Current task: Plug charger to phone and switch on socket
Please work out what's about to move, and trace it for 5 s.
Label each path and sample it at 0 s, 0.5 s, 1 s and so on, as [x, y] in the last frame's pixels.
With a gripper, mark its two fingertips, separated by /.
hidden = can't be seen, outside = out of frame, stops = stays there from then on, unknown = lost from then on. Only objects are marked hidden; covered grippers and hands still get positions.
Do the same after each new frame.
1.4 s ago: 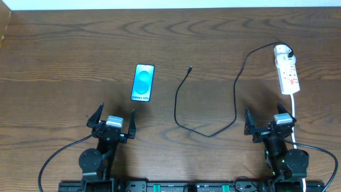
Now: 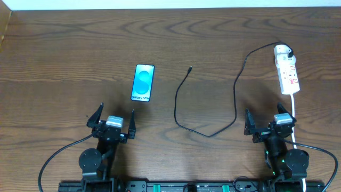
left gripper: [102, 103]/[133, 110] [102, 103]/[133, 110] [102, 103]/[133, 110] [102, 103]/[133, 110] [102, 103]/[133, 110] [99, 99]/[131, 105] [94, 90]/[130, 95] [92, 78]/[134, 82] [103, 72]/[141, 76] [109, 66]/[145, 69] [108, 60]/[144, 62]

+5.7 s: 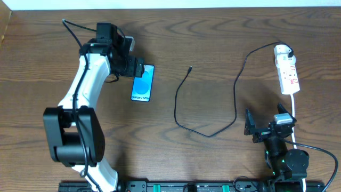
left gripper: [114, 67]/[144, 69] [122, 72]/[150, 75] [125, 73]/[152, 76] [127, 74]/[154, 77] [129, 74]/[156, 77] [130, 75]/[157, 77] [131, 76]/[158, 79] stops

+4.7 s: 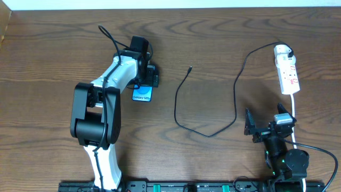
blue-screen smartphone: [144, 83] [144, 83] [143, 84] [143, 85] [142, 87] [141, 91] [140, 92] [140, 94] [140, 94] [139, 90] [139, 86]
left gripper: [133, 78]/[157, 81] [132, 78]/[158, 81] [132, 78]/[156, 80] [133, 78]/[155, 80] [131, 81]/[154, 81] [130, 84]/[153, 83] [129, 86]/[153, 85] [128, 88]/[152, 88] [128, 88]/[152, 88] [128, 85]/[152, 85] [127, 82]/[150, 81]

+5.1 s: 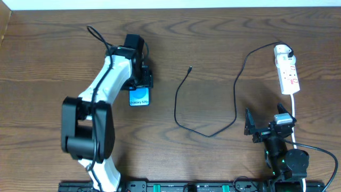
blue-screen smartphone: [139, 85] [141, 79] [153, 81] [164, 83] [171, 83] [177, 82] [178, 82] [177, 81] [179, 77] stops
left gripper: [127, 81]/[150, 80] [129, 77]/[152, 76] [142, 80]/[163, 77] [155, 83]/[173, 78] [163, 86]/[179, 76] [171, 88]/[183, 74] [173, 91]/[183, 72] [174, 91]/[183, 69] [176, 88]/[183, 64] stops

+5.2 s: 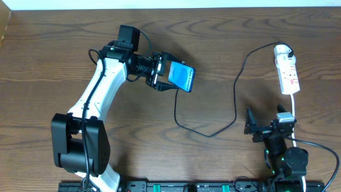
blue-screen smartphone: [180, 76] [180, 75] [180, 76] [173, 75] [168, 74] [167, 74] [169, 74] [180, 63] [183, 49] [178, 42] [176, 43]
left gripper: [177, 87]/[183, 63] [177, 87]/[183, 62] [177, 87]/[183, 63] [173, 87]/[179, 63] [169, 86]/[175, 63] [168, 86]/[174, 62] [169, 84]/[173, 64] [168, 76]/[171, 59] [168, 60]/[172, 46] [168, 45]/[174, 35] [168, 42]/[172, 36]
right gripper: [248, 108]/[279, 105] [247, 92]/[277, 88] [241, 74]/[246, 71] [216, 69]/[220, 70] [182, 73]/[186, 74] [169, 78]/[173, 79] [170, 76]/[173, 78] [179, 64]/[182, 65] [182, 50]/[184, 53] [177, 42]/[180, 47] [175, 42]/[178, 49]

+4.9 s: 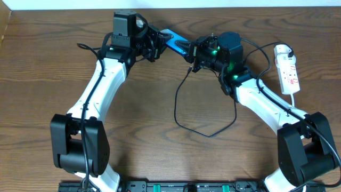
blue-screen smartphone: [176, 43] [175, 46] [147, 43] [143, 44] stops
black charging cable: [233, 90] [233, 90] [233, 90] [233, 90] [233, 90] [233, 90] [233, 90] [233, 90] [235, 91] [239, 92] [240, 94]
left gripper: [168, 42]/[173, 36] [168, 42]/[172, 37] [141, 38]/[145, 34] stops
right gripper: [175, 43]/[178, 47] [175, 38]/[179, 59] [196, 54]/[200, 60] [189, 42]/[193, 49] [182, 65]/[192, 68] [183, 71]/[192, 74] [182, 71]/[191, 74] [184, 73]/[189, 74] [183, 72]/[188, 73] [188, 70]/[192, 73] [189, 76]/[192, 79]

